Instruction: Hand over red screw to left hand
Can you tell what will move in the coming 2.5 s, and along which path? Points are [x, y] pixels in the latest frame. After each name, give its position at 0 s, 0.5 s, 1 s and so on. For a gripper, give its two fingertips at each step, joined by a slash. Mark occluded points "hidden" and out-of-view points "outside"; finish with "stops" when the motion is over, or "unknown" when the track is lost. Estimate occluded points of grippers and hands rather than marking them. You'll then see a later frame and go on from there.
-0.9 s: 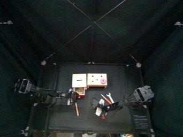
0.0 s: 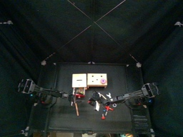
robot's left gripper: [85, 96]/[84, 103] [86, 95]/[86, 102] [86, 95]/[86, 102] [88, 98]/[88, 104] [88, 98]/[88, 104] [88, 98]/[88, 102]

